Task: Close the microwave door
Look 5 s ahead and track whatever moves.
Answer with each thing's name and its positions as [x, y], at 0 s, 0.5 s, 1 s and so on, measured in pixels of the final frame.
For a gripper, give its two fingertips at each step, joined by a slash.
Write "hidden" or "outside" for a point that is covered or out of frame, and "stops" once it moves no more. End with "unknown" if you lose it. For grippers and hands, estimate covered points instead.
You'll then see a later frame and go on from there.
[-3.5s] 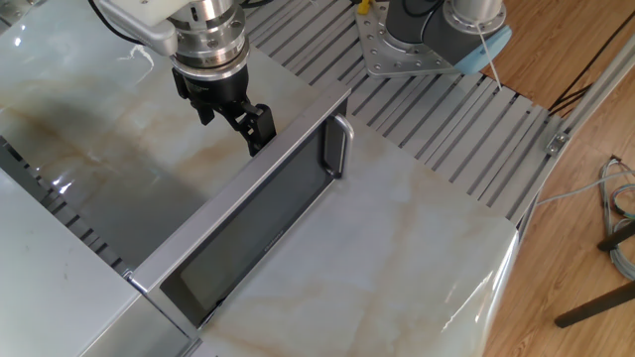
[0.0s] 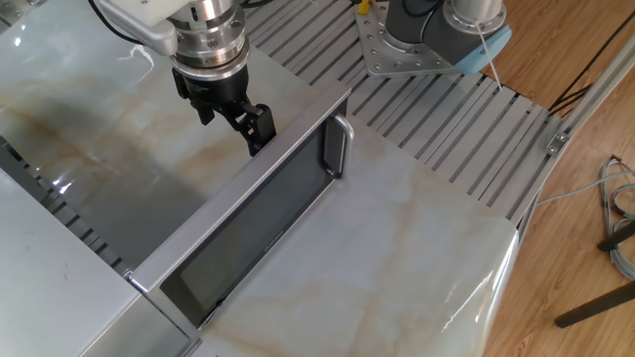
gripper: [255, 147]/[211, 118] [255, 147]/[211, 118] [255, 147]/[211, 118] [232, 144]/[231, 143] [228, 156]/[227, 156] [226, 153]/[225, 153] [225, 146]/[224, 145] [234, 127]/[233, 127] [238, 109]/[235, 108] [249, 86]/[246, 86] [257, 74]/[254, 73]

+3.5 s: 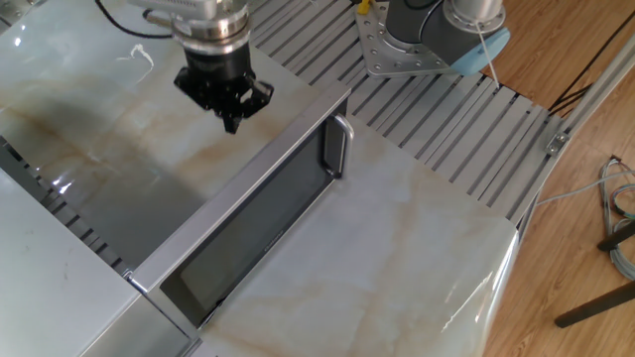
silver microwave door with dark window: [250, 215] [250, 215] [250, 215] [250, 215] [250, 215] [250, 215] [250, 215] [250, 215] [247, 214] [242, 211] [237, 209]
gripper: [233, 128]/[233, 128] [238, 109]/[235, 108] [247, 88]/[244, 87] [257, 74]/[254, 73] [278, 93]/[276, 92] [294, 104]/[293, 104] [315, 126]/[314, 125] [318, 142]/[317, 141] [311, 149]/[310, 149] [300, 148]/[299, 147] [291, 141]/[290, 140]

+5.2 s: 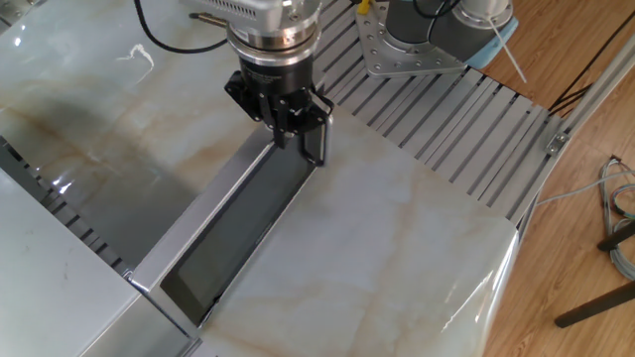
silver microwave door with dark window: [235, 208] [230, 206] [224, 204] [219, 203] [213, 201] [200, 198] [190, 196] [185, 196] [177, 196] [167, 196] [162, 196]
gripper: [285, 136]/[284, 136] [273, 129]/[272, 129] [268, 123]/[267, 123] [268, 124]/[267, 123] [257, 121]/[256, 121] [228, 112]/[228, 111] [217, 113]/[216, 113] [209, 111]/[208, 110] [189, 110]/[189, 110] [175, 114]/[174, 113] [170, 114]/[169, 114]

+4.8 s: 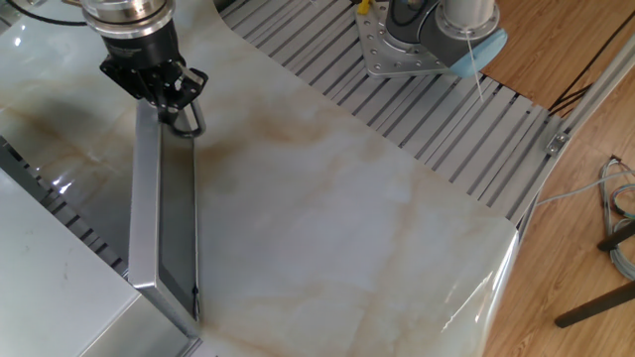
silver microwave door with dark window: [164, 196] [158, 197] [146, 198] [136, 200] [132, 201] [124, 203] [114, 207] stops
gripper: [172, 115]/[171, 114] [166, 113]/[165, 113] [141, 110]/[141, 110] [126, 109]/[125, 109] [123, 108]/[122, 107] [107, 112]/[106, 112] [109, 116]/[90, 112] [113, 118]/[89, 114] [114, 113]/[90, 109] stops

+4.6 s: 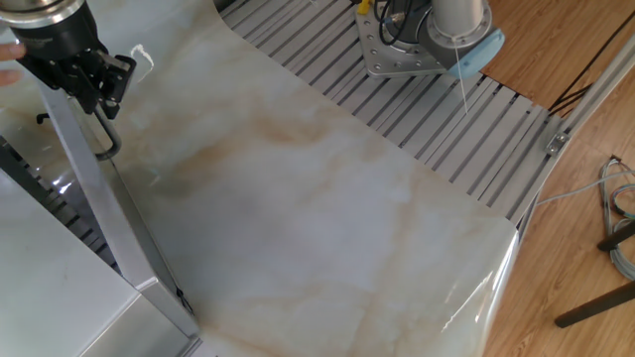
gripper: [115, 109]/[91, 104] [113, 109]/[91, 104] [102, 108]/[100, 107] [102, 108]/[101, 108] [104, 109]/[103, 109] [104, 109]/[103, 109] [106, 123]/[105, 123] [105, 135]/[104, 135] [104, 139]/[103, 138] [110, 135]/[109, 135] [122, 138]/[121, 138]

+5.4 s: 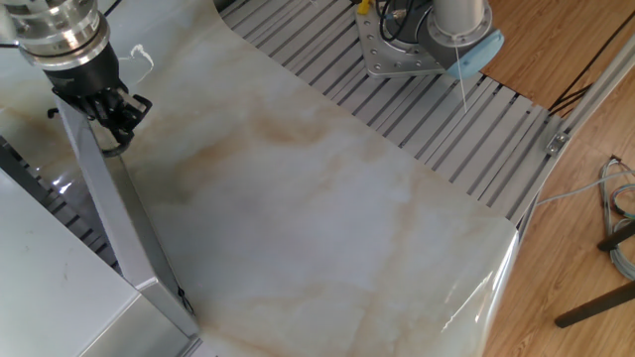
gripper: [127, 136]/[126, 135] [129, 136]/[128, 136] [133, 140]/[132, 140] [136, 152]/[135, 151] [140, 157]/[139, 156] [142, 159]/[141, 159] [141, 158]/[140, 158] [144, 159]/[143, 158] [145, 165]/[144, 164] stops

